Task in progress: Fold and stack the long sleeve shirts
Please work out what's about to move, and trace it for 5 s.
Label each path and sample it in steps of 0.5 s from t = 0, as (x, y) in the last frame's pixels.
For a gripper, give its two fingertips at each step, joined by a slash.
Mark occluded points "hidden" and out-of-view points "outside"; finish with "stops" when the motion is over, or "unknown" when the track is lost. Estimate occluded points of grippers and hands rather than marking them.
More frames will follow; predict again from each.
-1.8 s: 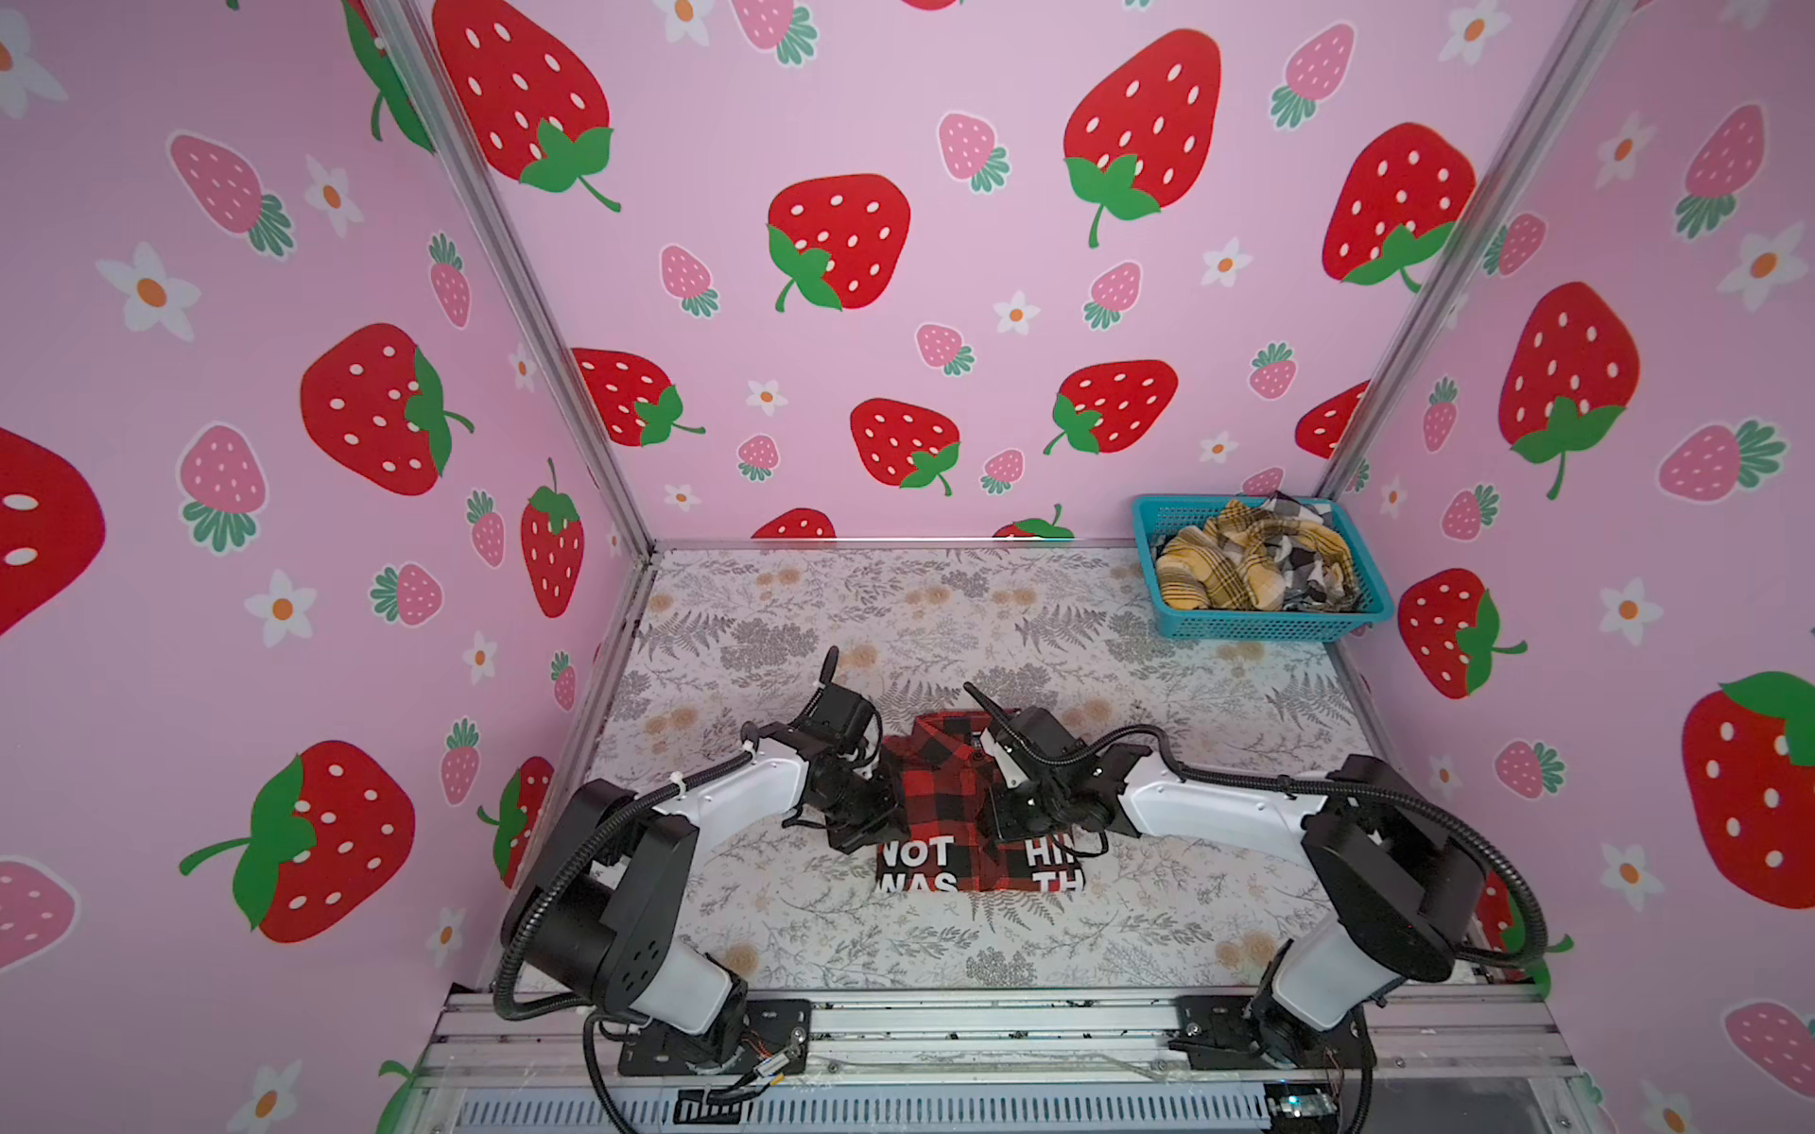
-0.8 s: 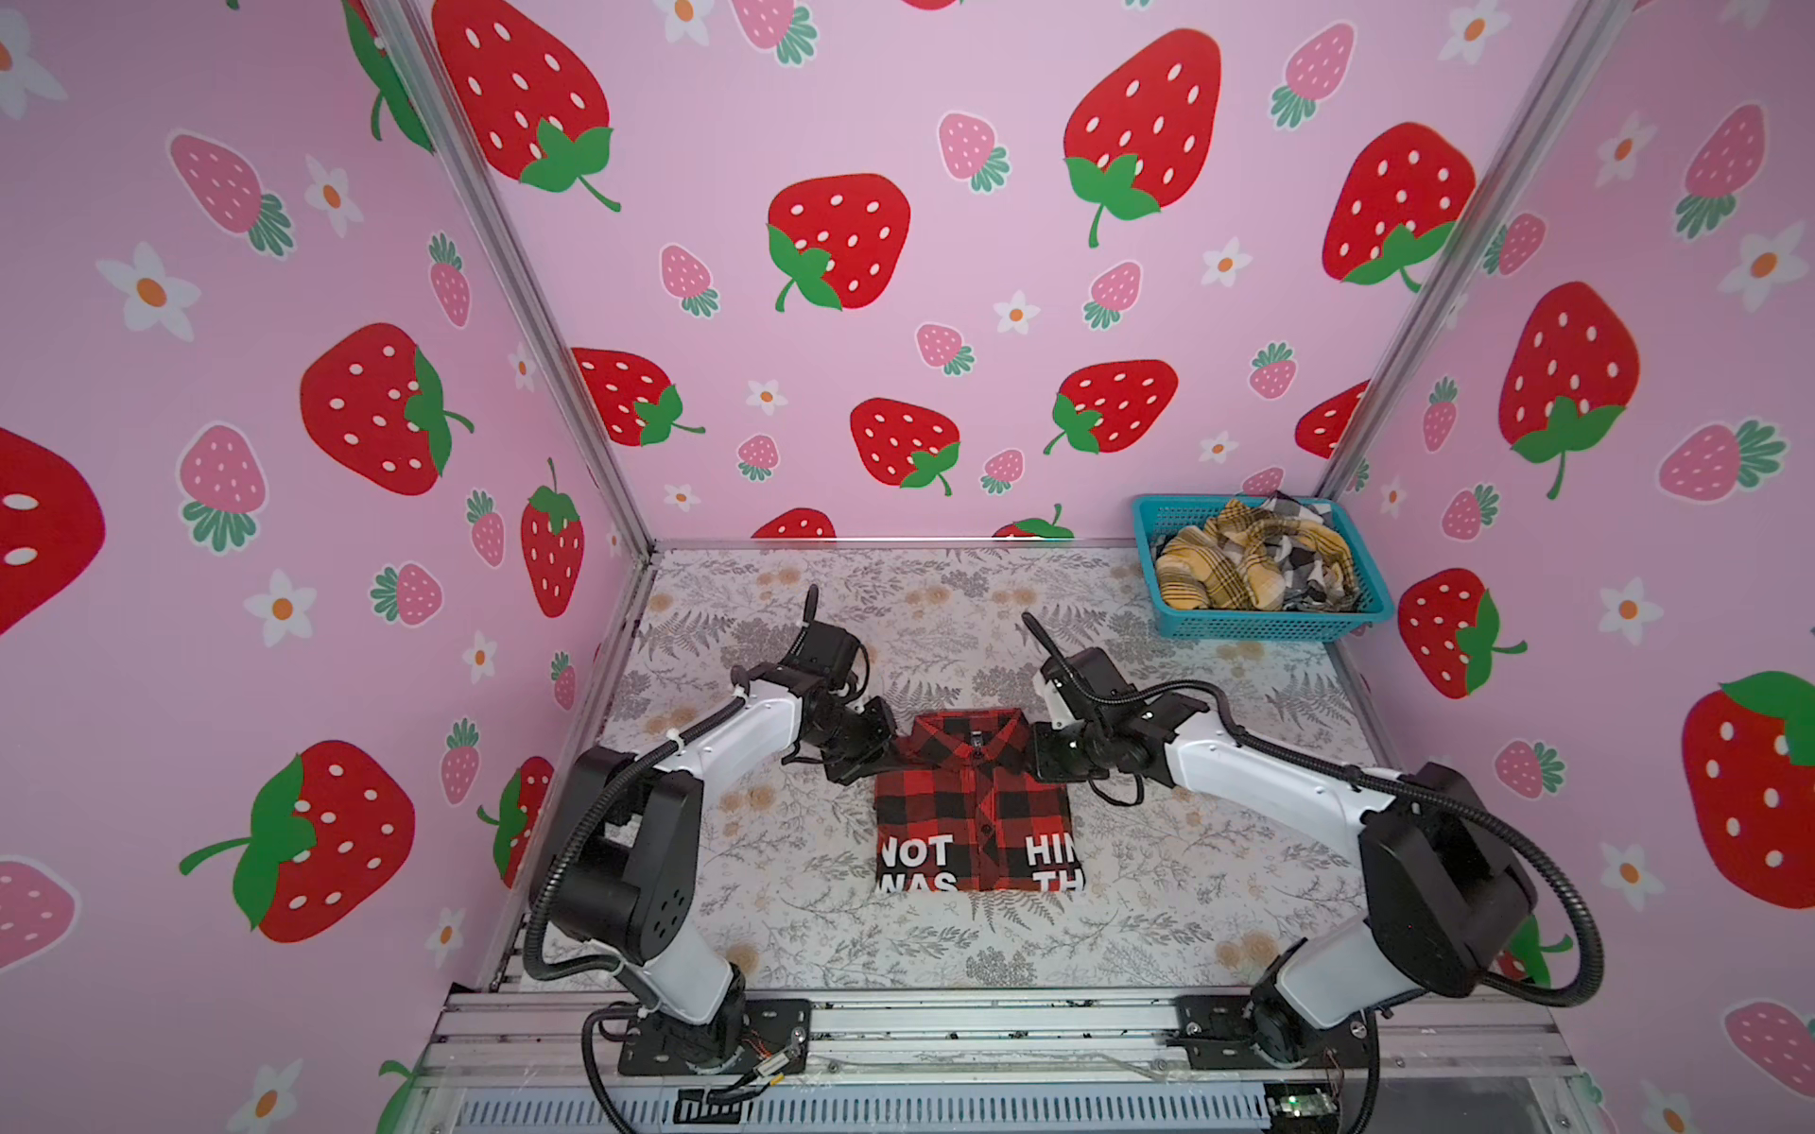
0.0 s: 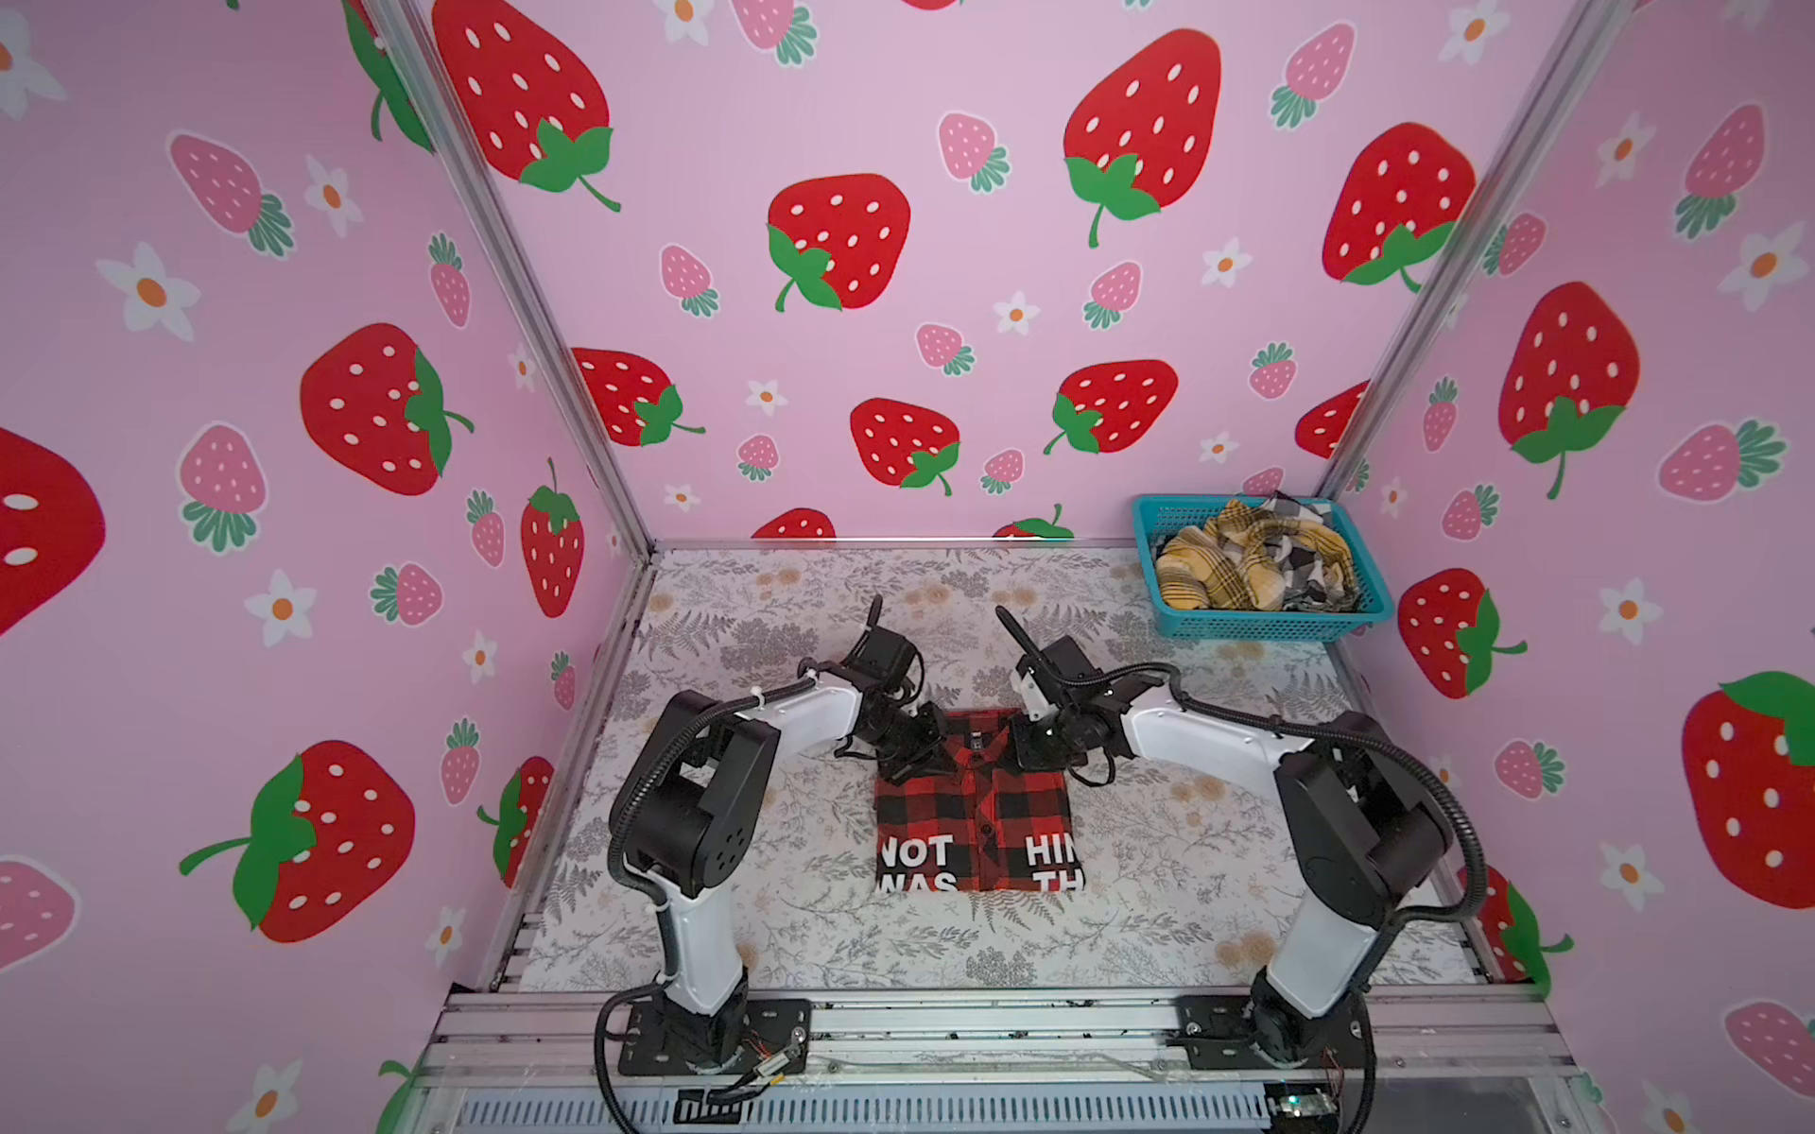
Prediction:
robot's left gripper: (956, 768)/(956, 768) (923, 726)/(928, 723) (836, 755)/(841, 750) (865, 770)/(866, 769) (889, 805)/(889, 805) (877, 792)/(877, 792) (835, 759)/(845, 752) (842, 807)/(867, 783) (862, 821)/(886, 798) (871, 812)/(894, 789) (880, 805)/(902, 781)
robot's right gripper: (1006, 757)/(1014, 757) (1014, 737)/(1033, 739) (1039, 770)/(1048, 771) (1035, 780)/(1041, 781) (1035, 795)/(1041, 796) (1032, 787)/(1045, 789) (1034, 773)/(1053, 775) (1047, 769)/(1069, 773) (1043, 782)/(1066, 787) stops

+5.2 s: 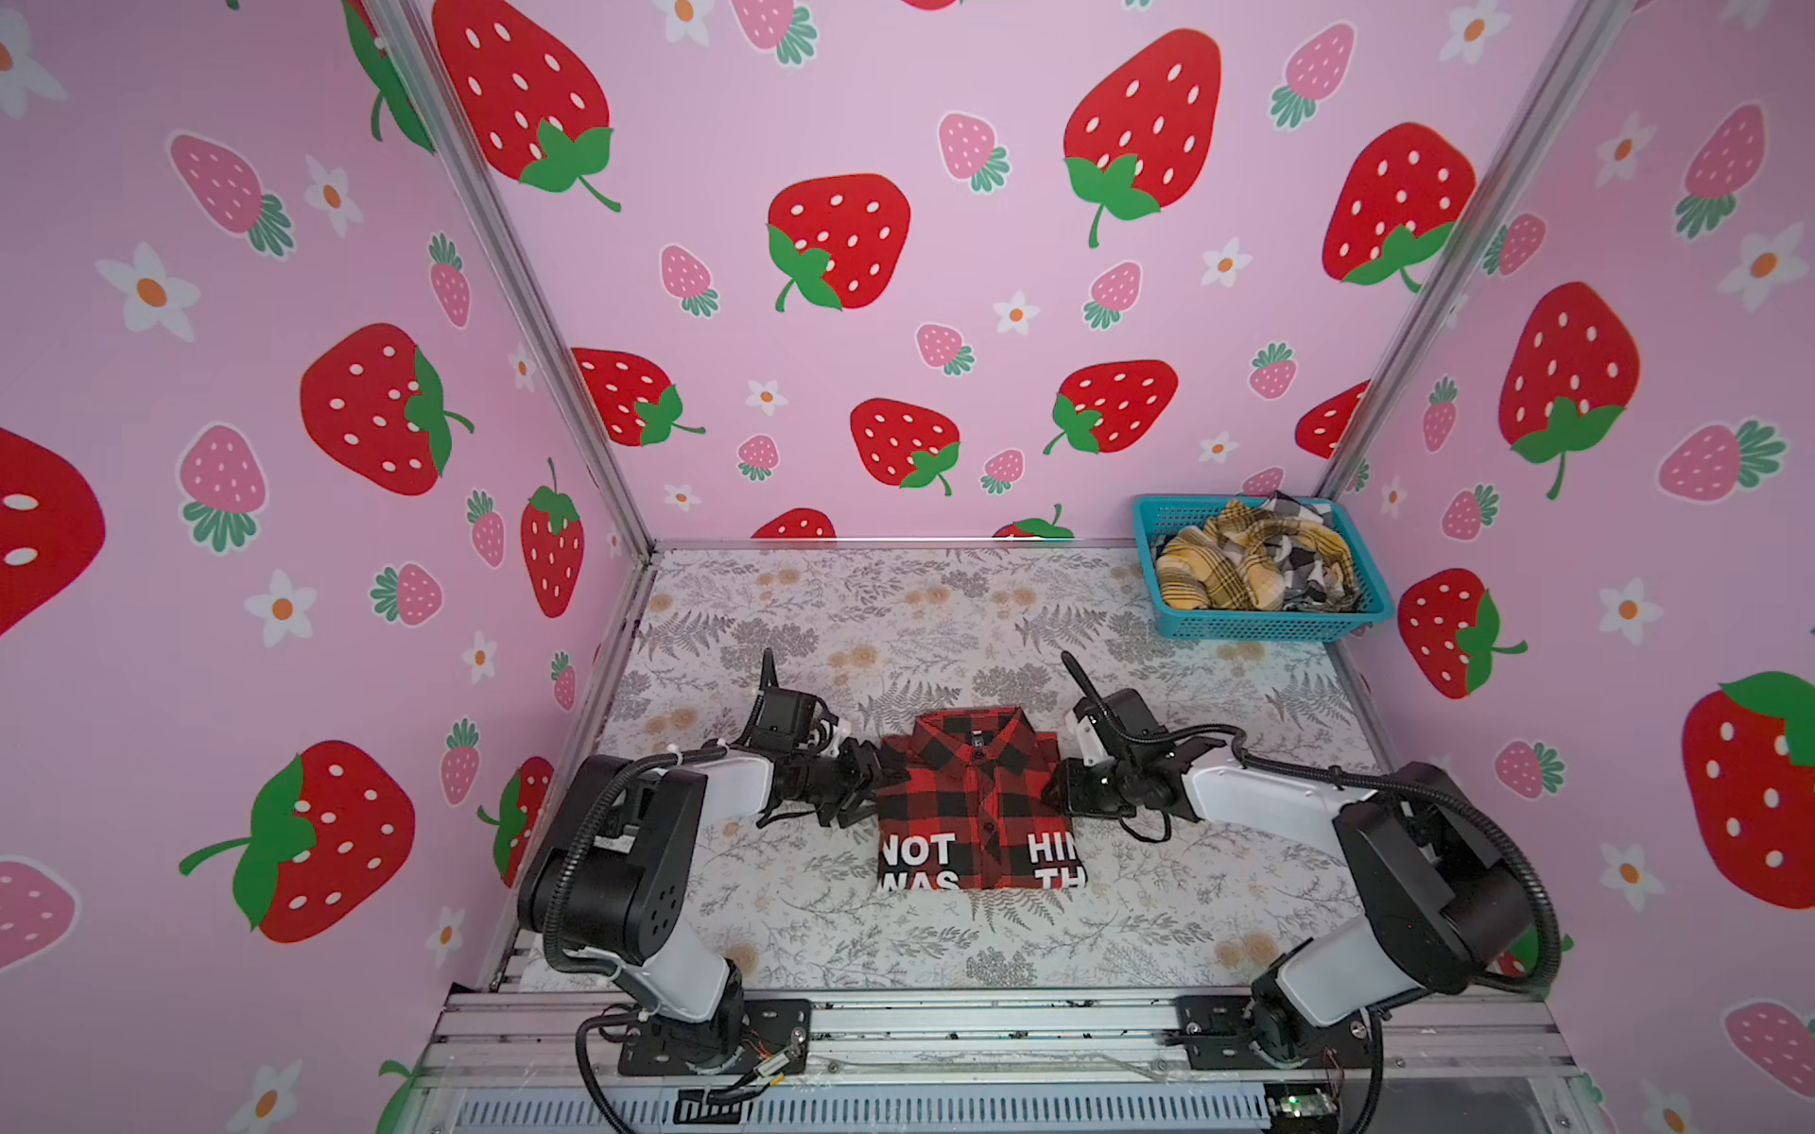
robot's right gripper: (1043, 796)/(1065, 800) (1043, 795)/(1065, 799) (1043, 795)/(1065, 799) (1043, 795)/(1064, 799) (1042, 794)/(1063, 798) (1048, 787)/(1069, 791) (959, 816)/(974, 813) (945, 847)/(956, 845) (994, 777)/(1009, 776) (1032, 791)/(1046, 792) (1036, 794)/(1049, 795)

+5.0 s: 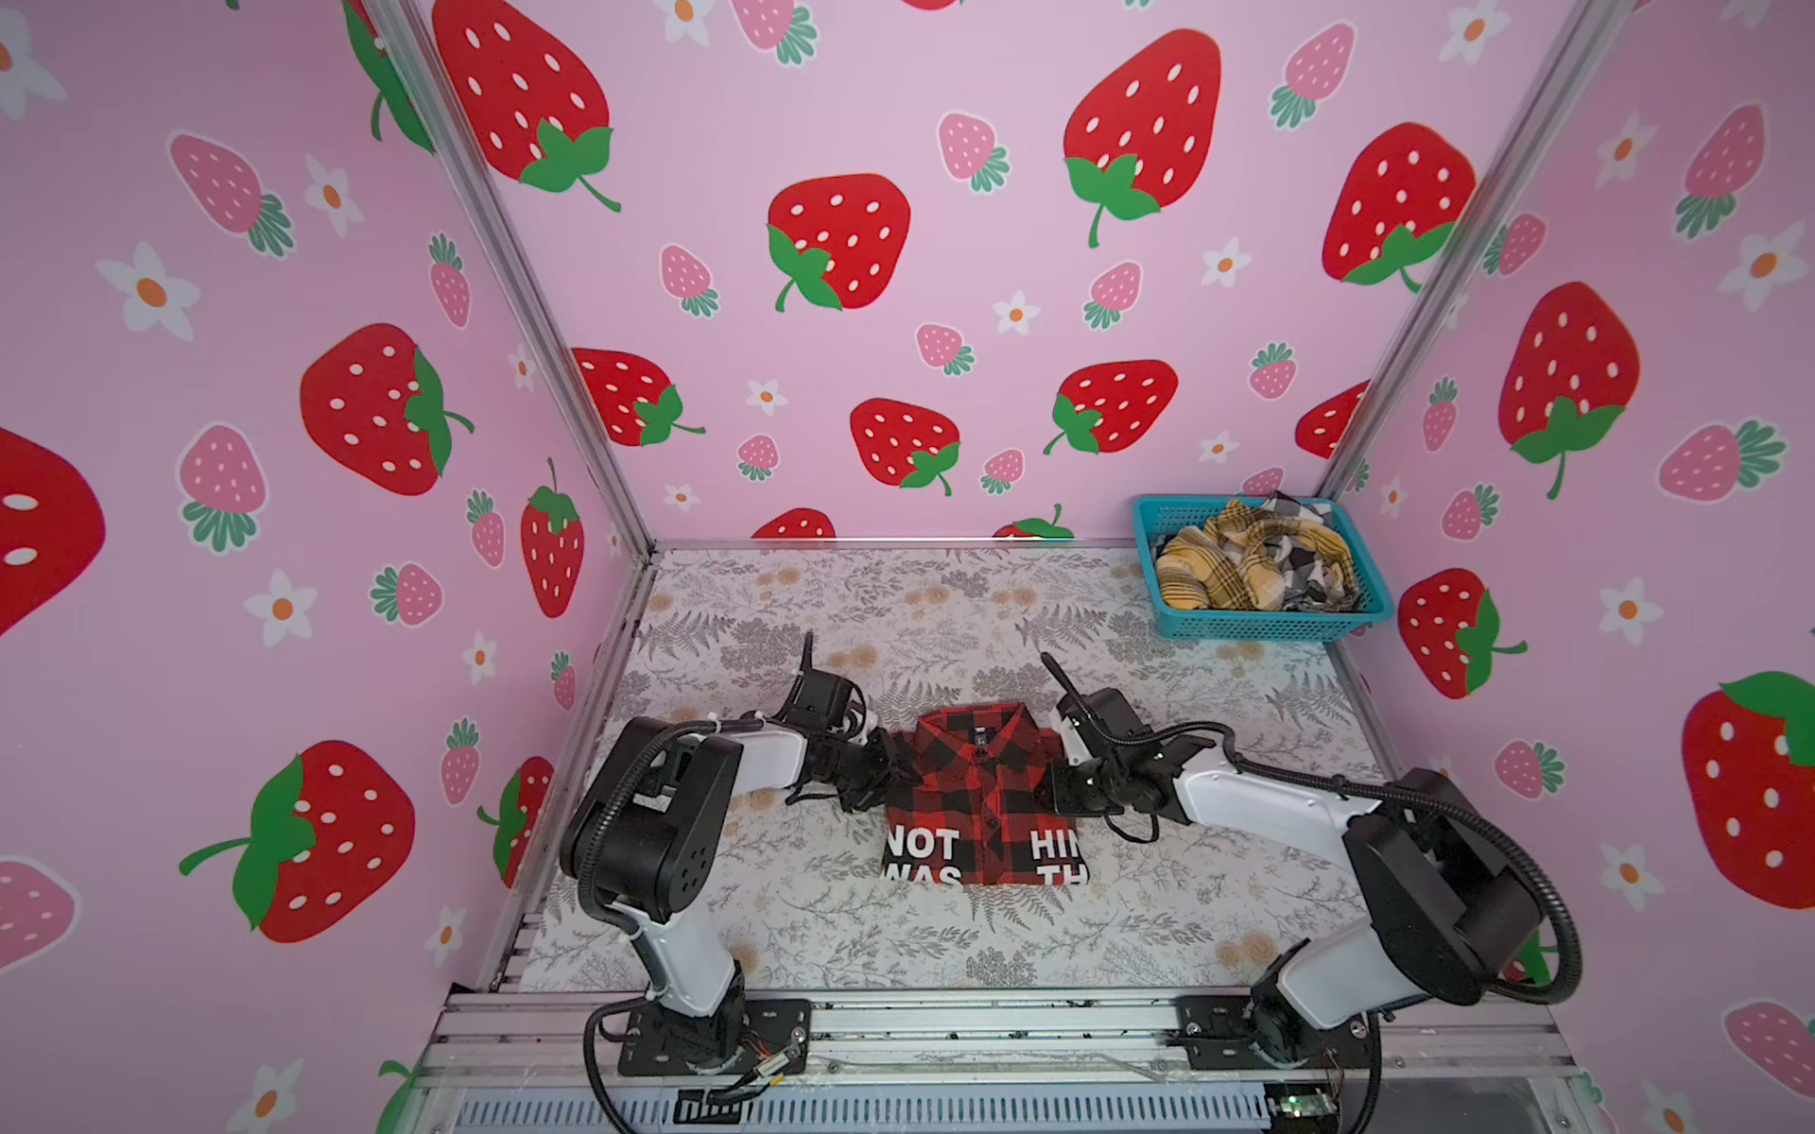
red and black plaid shirt: (978, 799) (977, 802) (976, 805) (976, 805) (976, 805) (976, 805) (977, 800) (975, 794) (963, 789) (897, 764) (781, 713)
robot's left gripper: (914, 787)/(920, 781) (897, 796)/(913, 783) (878, 813)/(891, 805) (915, 840)/(915, 840) (866, 771)/(887, 757) (868, 811)/(890, 787) (903, 786)/(917, 764) (912, 776)/(918, 767) (901, 769)/(904, 767) (844, 731)/(847, 729) (701, 664)/(705, 663)

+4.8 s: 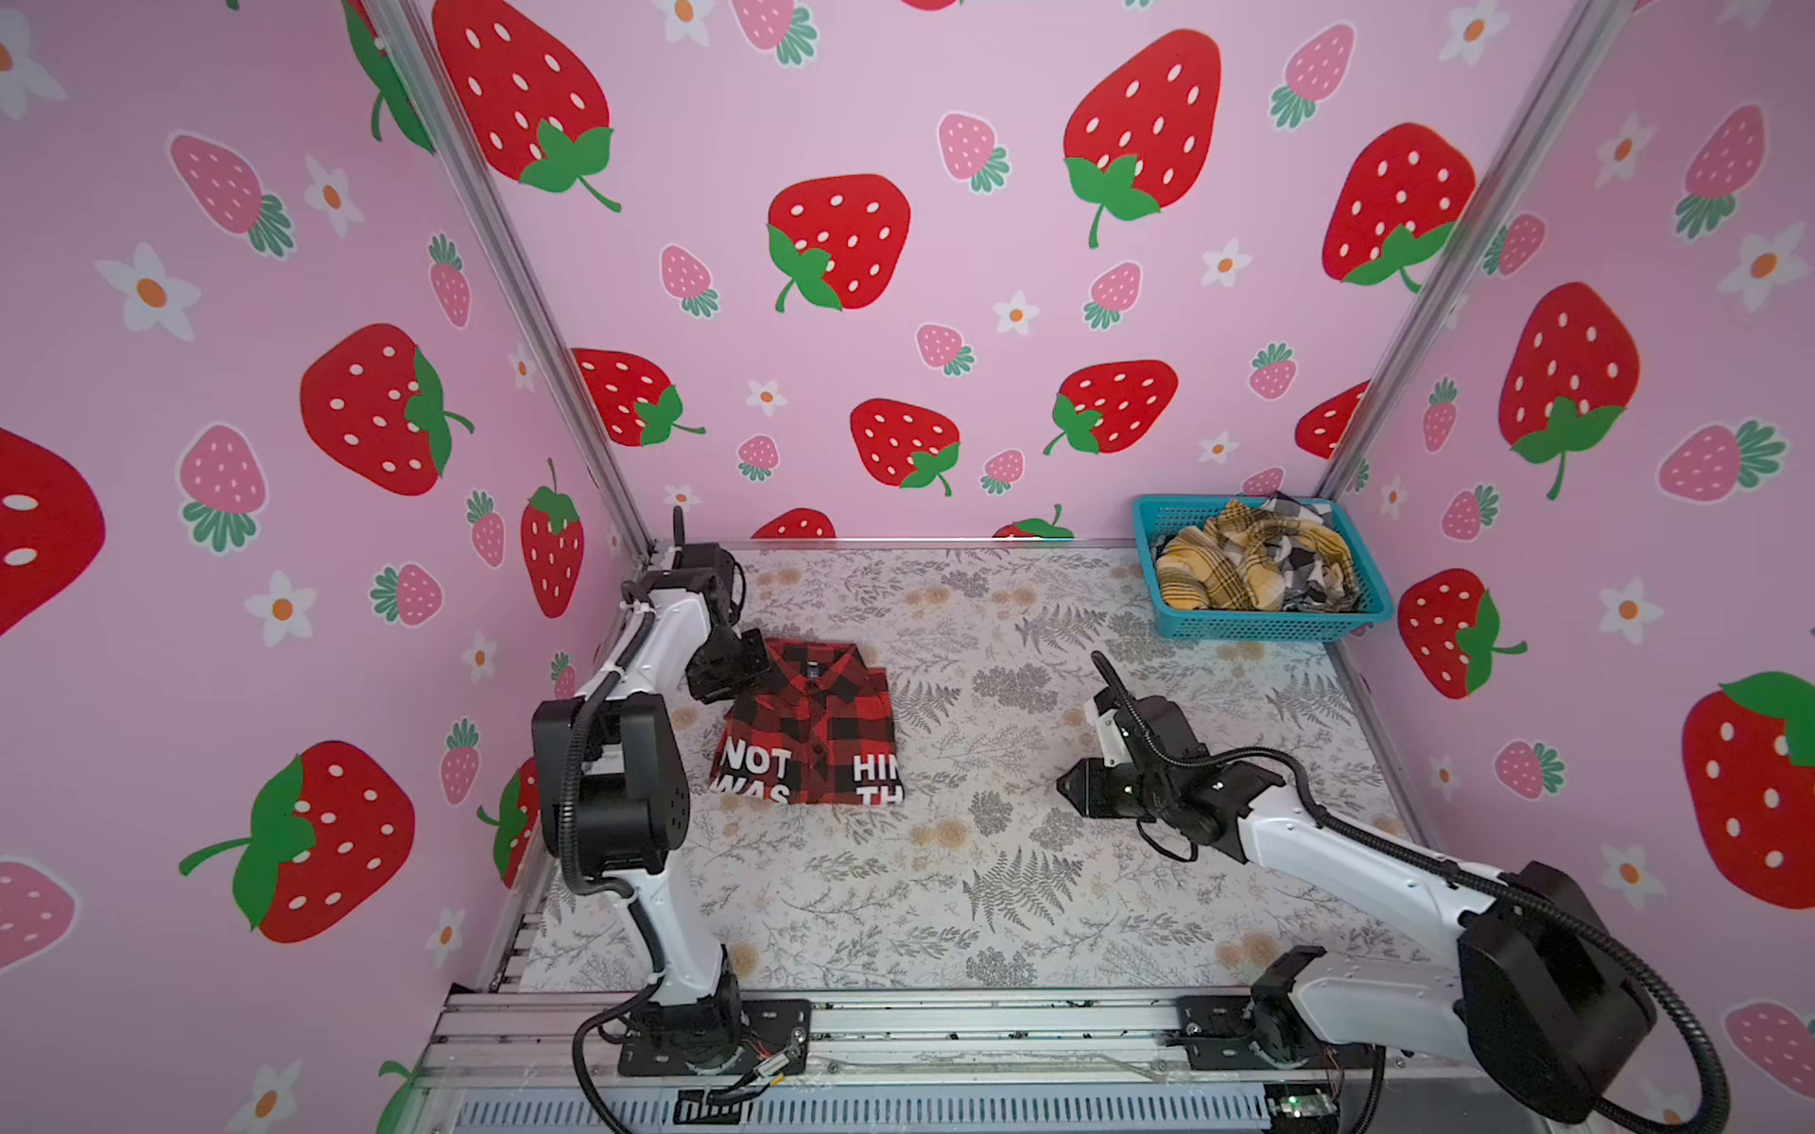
red and black plaid shirt: (808, 726) (726, 686) (705, 675) (698, 673) (698, 674) (700, 679) (706, 695) stops
robot's left gripper: (748, 692)/(752, 691) (667, 663)/(671, 662) (624, 651)/(641, 648) (595, 623)/(634, 610) (731, 654)/(755, 645) (752, 697)/(769, 688) (744, 673)/(765, 661) (638, 662)/(643, 657) (630, 693)/(634, 689) (620, 637)/(640, 615) (715, 660)/(780, 637)
robot's right gripper: (1058, 783)/(1069, 784) (1053, 786)/(1063, 787) (1036, 787)/(1046, 788) (1018, 769)/(1028, 769) (1023, 758)/(1034, 758) (1030, 753)/(1041, 753) (1044, 760)/(1055, 761) (1045, 767)/(1056, 767) (1044, 767)/(1055, 767) (1062, 738)/(1080, 739) (1146, 653)/(1219, 668)

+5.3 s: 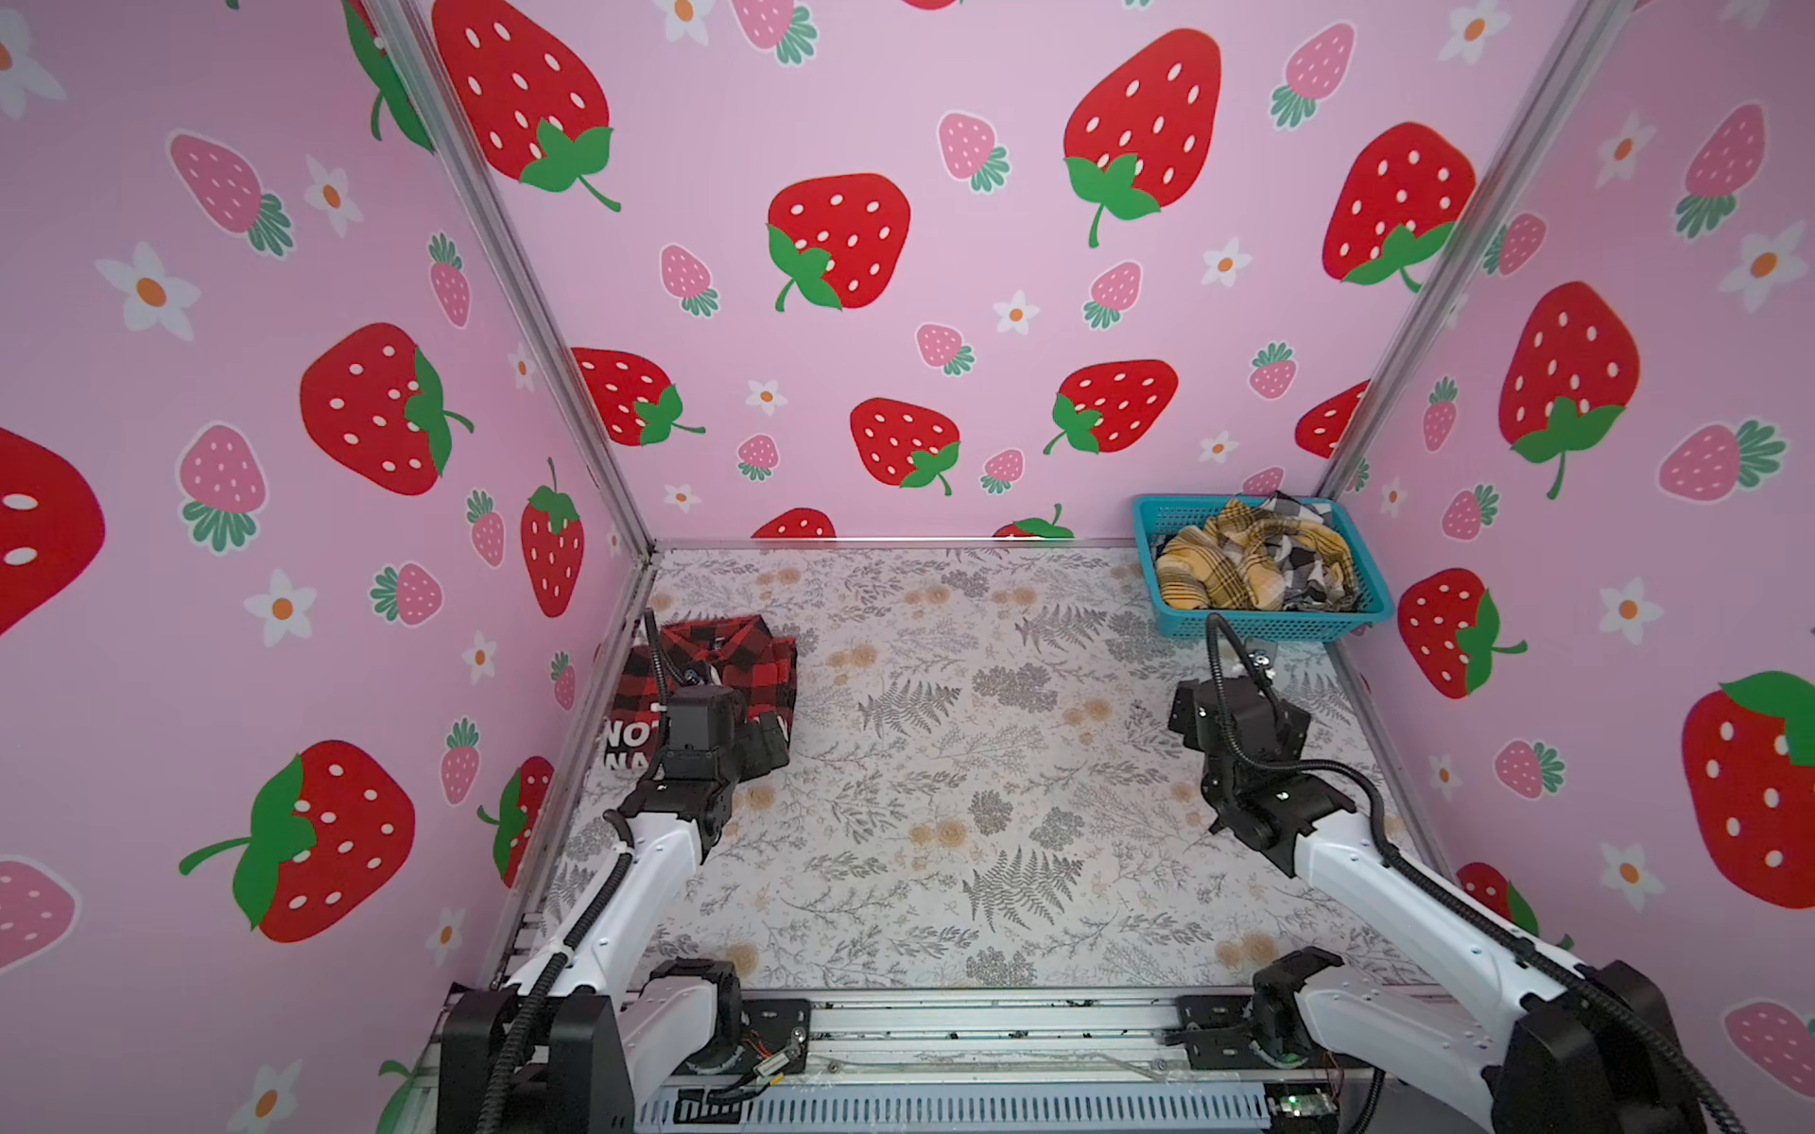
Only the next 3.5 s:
red and black plaid shirt: (700, 695) (700, 695) (704, 693) (724, 688) stops
robot's left gripper: (698, 744)/(767, 725) (675, 748)/(742, 728) (678, 715)/(742, 696) (735, 702)/(798, 698) stops
robot's right gripper: (1201, 681)/(1278, 705) (1297, 723)/(1365, 773) (1276, 714)/(1344, 757) (1211, 693)/(1281, 709) stops

